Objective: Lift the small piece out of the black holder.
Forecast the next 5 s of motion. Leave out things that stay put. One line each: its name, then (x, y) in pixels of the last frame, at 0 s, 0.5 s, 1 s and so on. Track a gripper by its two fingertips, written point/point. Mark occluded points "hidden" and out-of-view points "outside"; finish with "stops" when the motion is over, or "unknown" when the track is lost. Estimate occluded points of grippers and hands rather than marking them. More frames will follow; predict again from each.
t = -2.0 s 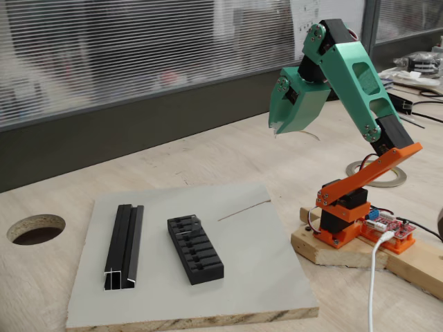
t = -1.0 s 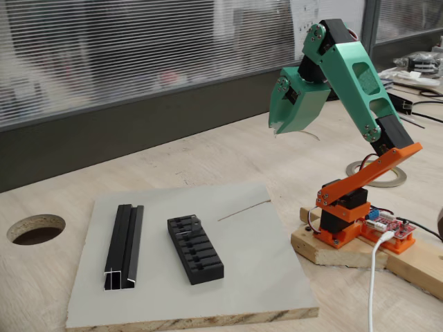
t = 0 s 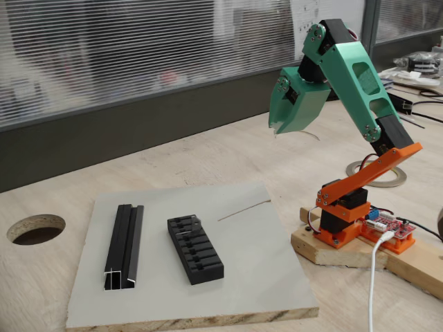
gripper: (298, 143)/(295, 139) (298, 143)/(295, 139) (255, 153)/(254, 149) (228, 189)/(227, 185) (235, 206)/(234, 203) (224, 217)/(223, 213) (220, 207)/(219, 203) (219, 208)/(216, 198) (222, 215)/(220, 203) (223, 221)/(219, 209) (212, 227)/(208, 215)

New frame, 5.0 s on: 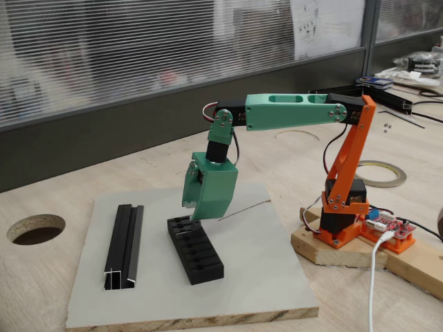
small metal piece: (190, 229) (190, 229) (190, 229) (190, 229) (190, 229) (190, 229) (190, 229) (190, 229) (191, 232) (191, 232) (189, 220)
gripper: (212, 227)/(208, 215) (219, 235)/(215, 222) (221, 237)/(217, 225) (221, 237)/(217, 225) (220, 237)/(216, 225) (212, 238)/(208, 225) (215, 238)/(211, 226) (215, 238)/(211, 226) (215, 238)/(213, 232) (215, 237)/(215, 236) (212, 223)/(212, 222)

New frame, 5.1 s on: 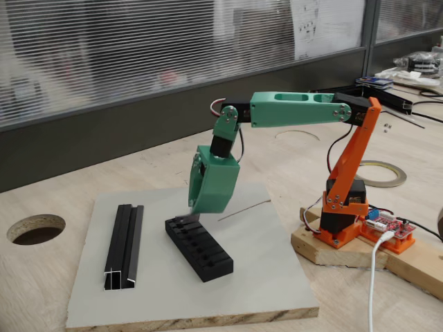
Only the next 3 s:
small metal piece: (188, 217) (187, 177) (190, 148) (193, 136) (193, 137) (193, 131) (192, 116)
gripper: (211, 218)/(211, 217) (206, 183)/(206, 182) (209, 153)/(209, 152) (210, 148)/(211, 147) (210, 148)/(211, 147) (210, 148)/(211, 147) (208, 130)/(208, 129)

